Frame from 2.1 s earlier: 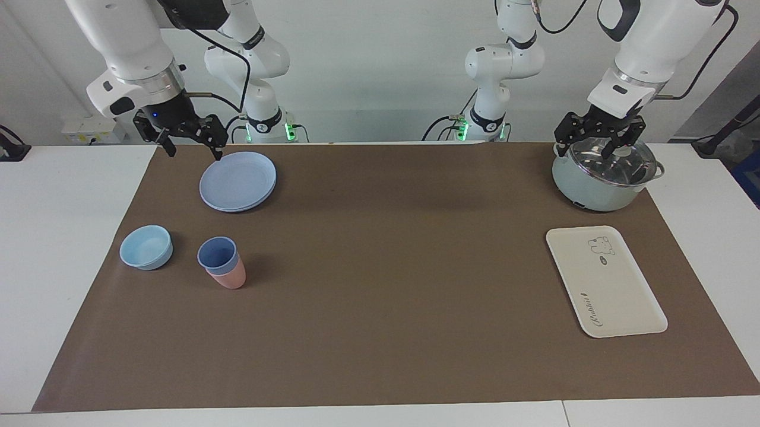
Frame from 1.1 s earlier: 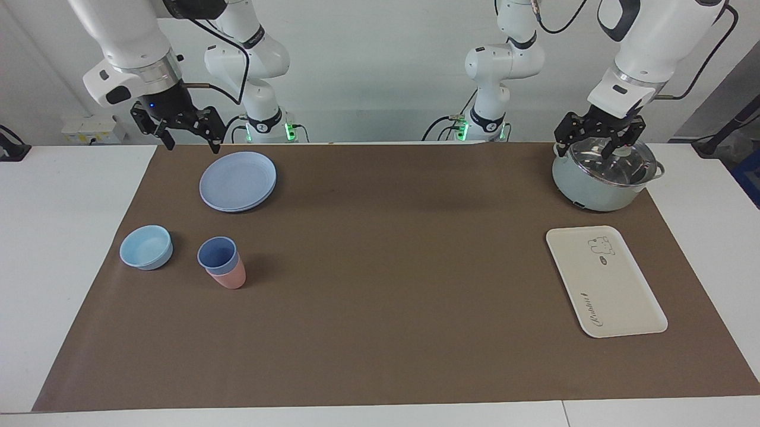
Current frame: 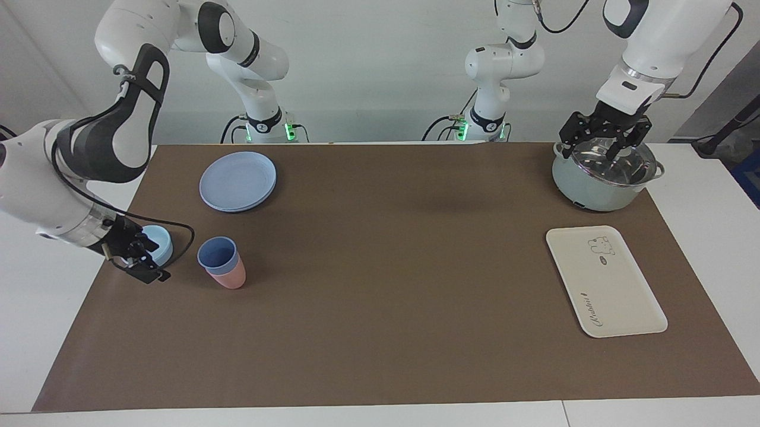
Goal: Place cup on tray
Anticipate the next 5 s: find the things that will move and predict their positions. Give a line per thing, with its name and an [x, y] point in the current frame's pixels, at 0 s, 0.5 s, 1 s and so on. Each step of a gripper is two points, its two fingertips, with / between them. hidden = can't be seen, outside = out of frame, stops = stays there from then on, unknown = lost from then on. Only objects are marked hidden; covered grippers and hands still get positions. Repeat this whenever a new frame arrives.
blue cup: [221, 260] [221, 260] [221, 260] [236, 257] [262, 252] [301, 246] [383, 226] [392, 216] [392, 216] [394, 210] [400, 193]
pink cup: [226, 268] [226, 268] [226, 268] [240, 266] [265, 263] [302, 258] [381, 240] [389, 230] [389, 230] [387, 232] [380, 236]
robot's left gripper: [568, 155]/[609, 156] [567, 152]/[607, 153] [567, 152]/[608, 153] [567, 152]/[608, 153] [567, 152]/[607, 153] [517, 158]/[555, 155] [426, 172]/[457, 168] [410, 186]/[435, 183] [396, 203]/[419, 199] [408, 206]/[410, 205] [419, 180]/[420, 180]
robot's right gripper: [155, 250]/[166, 277] [187, 271]/[192, 300] [220, 264]/[223, 292] [230, 259]/[233, 286] [270, 255]/[273, 279] [337, 246]/[340, 272] [380, 231]/[381, 257] [389, 221]/[391, 247] [388, 222]/[390, 247] [386, 225]/[388, 250] [379, 229]/[379, 255]

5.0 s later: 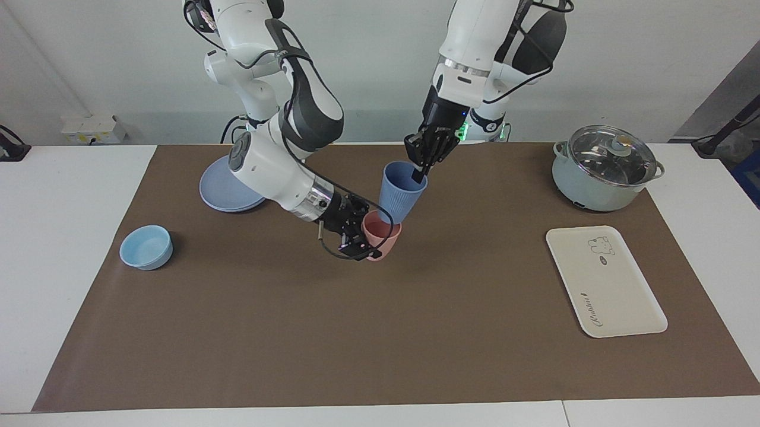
blue cup: [400, 192] [488, 193] [579, 230] [597, 246] [606, 255] stops
pink cup: [380, 236] [297, 259] [230, 267] [230, 268] [231, 270] [232, 271] [231, 272] [230, 272] [233, 271] [237, 270] [231, 271]
robot's left gripper: [420, 177]/[422, 177] [507, 179]/[508, 179] [600, 221]/[601, 221] [630, 245]/[631, 245] [624, 248]/[638, 245] [620, 212]/[655, 212] [552, 193]/[592, 198] [556, 155]/[599, 159] [563, 145]/[607, 149] stops
robot's right gripper: [377, 230]/[377, 256] [306, 252]/[297, 280] [244, 261]/[229, 287] [242, 263]/[228, 288] [245, 264]/[231, 288] [248, 264]/[232, 291] [243, 264]/[225, 293] [231, 260]/[216, 289] [217, 254]/[214, 279] [219, 255]/[220, 278] [203, 260]/[209, 280]

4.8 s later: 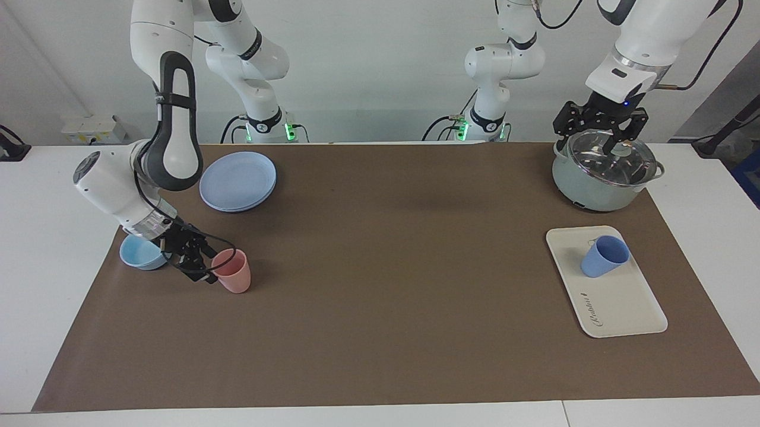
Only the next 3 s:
robot's right gripper: [214, 258]/[215, 281] [184, 260]/[197, 279] [186, 227]/[213, 240] [198, 191]/[234, 199] [175, 173]/[216, 177] [173, 179]/[214, 183] [173, 174]/[215, 176]

